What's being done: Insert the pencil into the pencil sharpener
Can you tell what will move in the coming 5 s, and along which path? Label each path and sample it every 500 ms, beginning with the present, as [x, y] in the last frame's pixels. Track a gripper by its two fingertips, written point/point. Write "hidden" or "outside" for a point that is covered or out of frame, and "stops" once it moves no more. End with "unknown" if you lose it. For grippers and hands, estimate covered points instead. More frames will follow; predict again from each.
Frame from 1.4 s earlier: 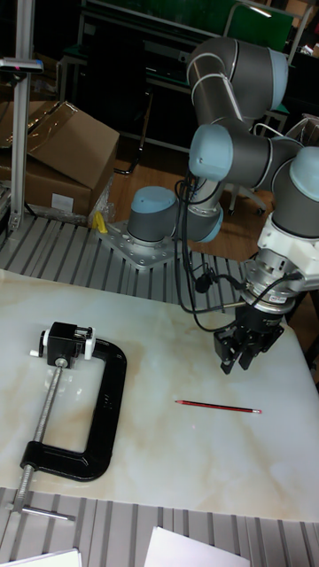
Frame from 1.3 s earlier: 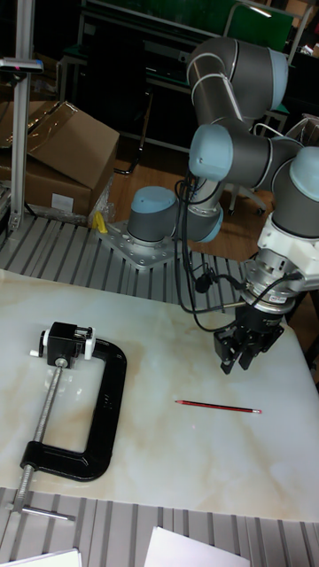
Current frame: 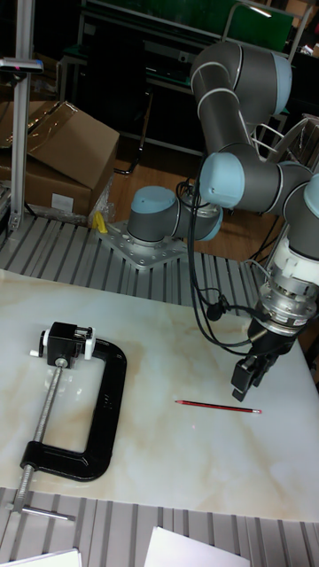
black robot gripper: [238, 399]/[255, 385] [238, 397]/[250, 386] [237, 394]/[244, 388] [239, 395]/[243, 390] [243, 401]/[245, 395] [237, 405]/[238, 399] [236, 407]/[236, 400] [235, 409]/[235, 402] [231, 407]/[231, 400] [226, 407]/[227, 395] [223, 414]/[226, 388]

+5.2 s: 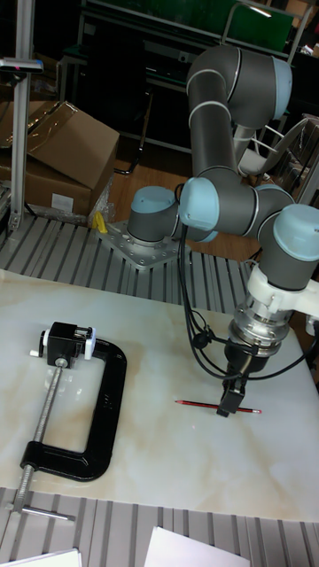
red and black pencil: [218, 407] [218, 407] [218, 407] [218, 407] [218, 407] [218, 406] [216, 405] [211, 398] [206, 392] [200, 381] [188, 361]
black robot gripper: [222, 415]/[226, 386] [228, 420]/[229, 392] [234, 425]/[232, 397] [233, 422]/[231, 398] [232, 418]/[229, 400] [230, 415]/[228, 402] [226, 410]/[226, 406] [221, 404]/[221, 400] [215, 398]/[216, 394] [209, 388]/[209, 383] [197, 367]/[198, 363]

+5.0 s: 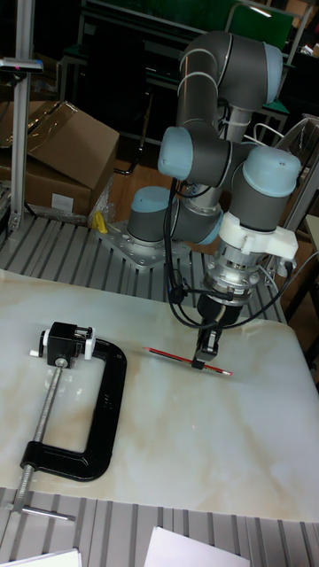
red and black pencil: [188, 361] [184, 364] [180, 368] [168, 362] [156, 356] [145, 351] [143, 352] [140, 351] [138, 351] [136, 350] [133, 349]
black robot gripper: [197, 367]/[198, 363] [193, 370]/[194, 366] [189, 373]/[189, 369] [177, 367]/[177, 362] [165, 361]/[166, 356] [156, 356]/[156, 351] [154, 356]/[154, 352] [151, 356]/[151, 351] [150, 355]/[149, 351] [147, 354]/[147, 350] [145, 354]/[144, 349]

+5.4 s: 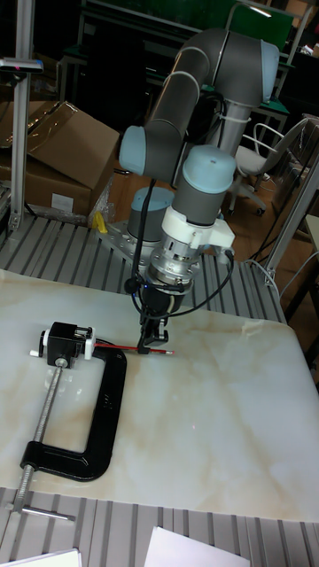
red and black pencil: [132, 348] [130, 349] [128, 348] [127, 348] [126, 348] [126, 348] [125, 348] [126, 348] [126, 348] [125, 348] [121, 348]
black robot gripper: [143, 353]/[143, 349] [141, 353]/[140, 349] [139, 353]/[138, 348] [137, 353]/[137, 348] [137, 353]/[136, 348] [136, 353]/[136, 348] [136, 353]/[136, 348] [136, 353]/[136, 348] [136, 352]/[136, 348] [134, 352]/[134, 348] [131, 352]/[131, 347]

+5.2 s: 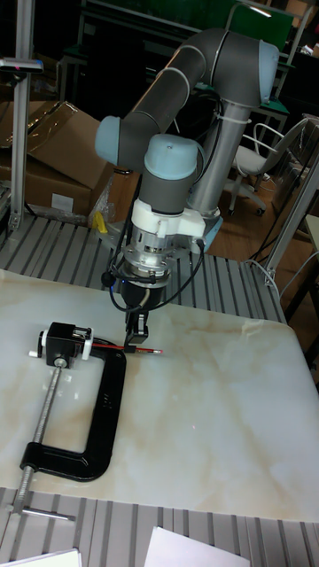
red and black pencil: [120, 348] [120, 348] [119, 348] [118, 348] [118, 348] [118, 348] [116, 348] [113, 348] [112, 348] [110, 348] [108, 348]
black and white pencil sharpener: [65, 345] [65, 345] [65, 345] [65, 345] [65, 345] [65, 345] [63, 345] [61, 345] [60, 346] [58, 346] [57, 346]
black robot gripper: [130, 352]/[130, 347] [129, 352]/[129, 348] [128, 353]/[128, 348] [127, 352]/[127, 348] [127, 352]/[127, 348] [127, 352]/[127, 347] [125, 352]/[125, 348] [123, 352]/[123, 348] [121, 352]/[121, 348] [119, 352]/[119, 348] [117, 352]/[117, 347]

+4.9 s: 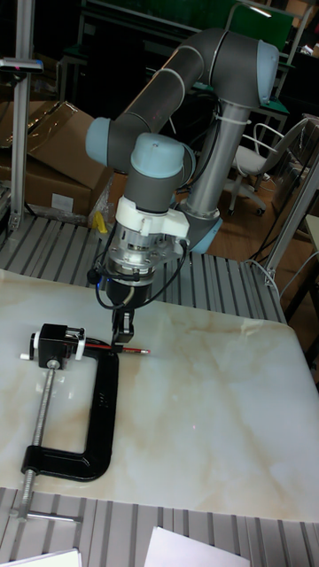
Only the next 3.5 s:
black robot gripper: [117, 352]/[117, 347] [114, 353]/[113, 345] [111, 355]/[109, 340] [112, 356]/[109, 334] [117, 352]/[117, 332] [123, 347]/[127, 329] [130, 342]/[138, 326] [127, 343]/[137, 326]

